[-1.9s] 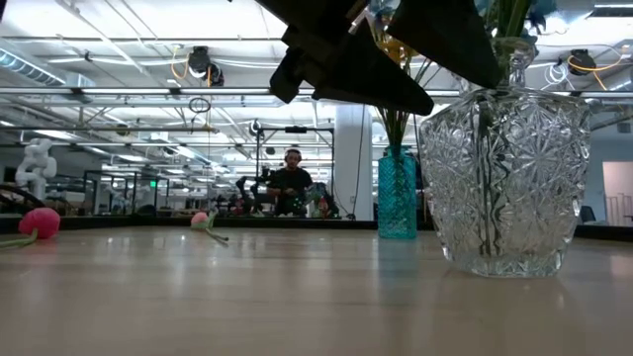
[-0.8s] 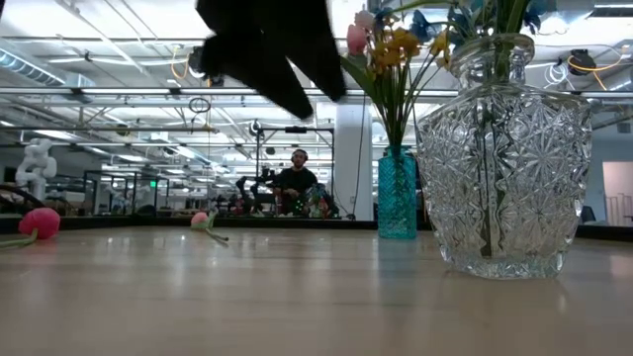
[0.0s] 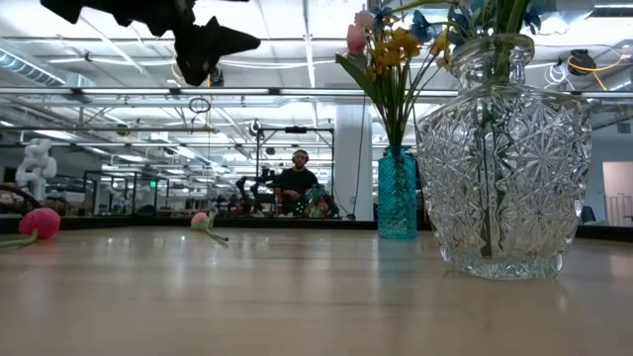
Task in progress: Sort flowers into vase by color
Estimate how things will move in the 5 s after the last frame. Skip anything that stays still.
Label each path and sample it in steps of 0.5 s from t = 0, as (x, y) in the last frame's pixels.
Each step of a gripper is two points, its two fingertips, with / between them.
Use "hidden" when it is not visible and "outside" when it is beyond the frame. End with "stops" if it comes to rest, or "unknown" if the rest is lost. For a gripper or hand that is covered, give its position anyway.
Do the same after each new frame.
clear cut-glass vase: (503, 160) (503, 160) (503, 160) (503, 160) (503, 160) (503, 160) (498, 163) (494, 165) (493, 165) (481, 165) (453, 166)
robot's left gripper: (260, 41)/outside (324, 53)/(314, 6) (420, 45)/outside (458, 57)/(466, 0) (472, 61)/(484, 6) (482, 24)/outside (483, 11)/(484, 7) outside outside outside outside

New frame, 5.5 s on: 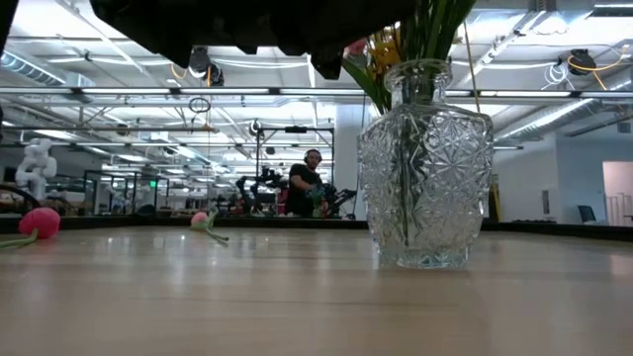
hot pink flower with green stem: (30, 228) (30, 228) (30, 228) (30, 228) (30, 228) (30, 228) (30, 228) (30, 228) (47, 228) (146, 163) (220, 89)
robot's left gripper: (411, 4)/(411, 4) (411, 8)/outside (394, 27)/(385, 1) (305, 55)/(297, 26) (262, 89)/(264, 66) (205, 137)/(225, 123) (59, 170)/(90, 169) outside/(40, 251) (7, 259)/(10, 259) (219, 100)/(219, 100) (272, 3)/(272, 3)
robot's right gripper: outside outside outside outside outside (573, 155)/(579, 166) (567, 145)/(569, 156) (571, 146)/(572, 156) (570, 145)/(571, 155) (567, 144)/(568, 154) (561, 139)/(562, 150)

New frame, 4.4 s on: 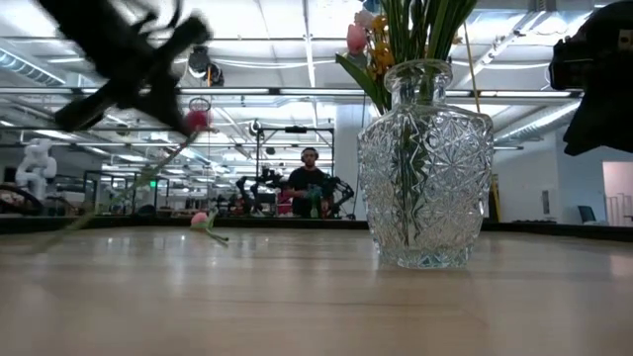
hot pink flower with green stem: (131, 178) (205, 104) (250, 72) (290, 63) (363, 37) (329, 34) hidden hidden (408, 40) (408, 63) (409, 98)
robot's left gripper: (194, 139)/(194, 139) (266, 11)/(266, 11) outside outside outside outside outside outside outside outside outside

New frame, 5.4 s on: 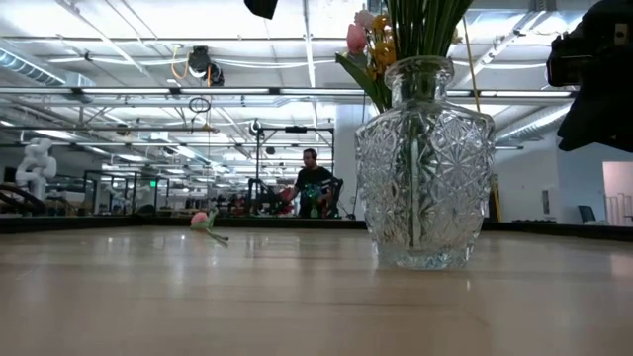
pale pink flower with green stem: (207, 225) (207, 225) (207, 225) (207, 225) (207, 225) (207, 225) (207, 225) (207, 225) (204, 226) (213, 177) (261, 60)
robot's left gripper: outside outside outside outside outside outside (215, 159)/(217, 158) (190, 203)/(210, 202) (193, 238)/(208, 238) (217, 190)/(217, 190) (274, 16)/(274, 16)
robot's right gripper: (561, 139)/(562, 149) (561, 138)/(562, 149) (561, 138)/(562, 149) (560, 139)/(564, 150) (562, 153)/(566, 163) (552, 152)/(555, 161) (547, 150)/(551, 159) (531, 143)/(537, 153) (528, 141)/(536, 152) (528, 142)/(536, 152) (510, 109)/(516, 121)

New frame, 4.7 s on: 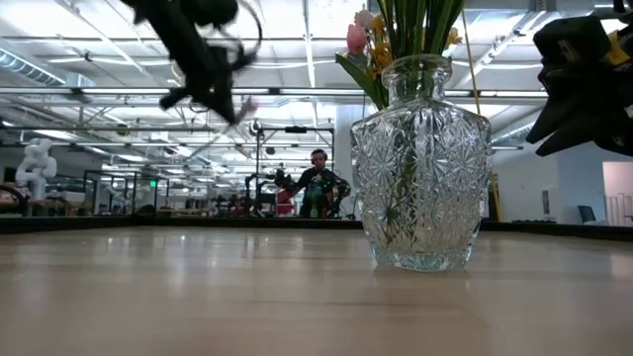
pale pink flower with green stem: (226, 127) (285, 16) hidden hidden hidden hidden hidden hidden hidden hidden (475, 52)
robot's left gripper: (235, 125)/(236, 125) outside outside outside outside outside outside outside (335, 15)/outside (300, 50)/(306, 34) (299, 55)/(306, 41)
robot's right gripper: (529, 144)/(537, 154) (498, 27)/(501, 41) outside outside outside outside outside outside (487, 33)/(487, 33) (502, 17)/(502, 17) outside

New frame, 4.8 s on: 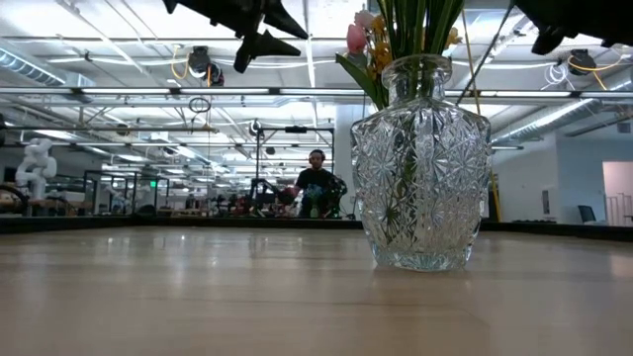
pale pink flower with green stem: (486, 54) (460, 49) (435, 53) (420, 59) (420, 59) hidden hidden hidden hidden hidden hidden
robot's left gripper: (300, 53)/(307, 38) (299, 54)/(306, 42) (296, 61)/(302, 49) (294, 64)/(300, 54) (297, 59)/(302, 48) (277, 107)/(282, 100) (282, 149)/(285, 146) (298, 161)/(304, 153) (296, 164)/(308, 149) (291, 173)/(303, 164) (298, 166)/(309, 161)
robot's right gripper: outside outside (427, 4)/(427, 4) (423, 1)/(423, 1) (429, 12)/(429, 12) outside (411, 46)/(411, 46) (418, 42)/(418, 42) (417, 44)/(418, 44) (419, 45)/(419, 46) (420, 49)/(420, 49)

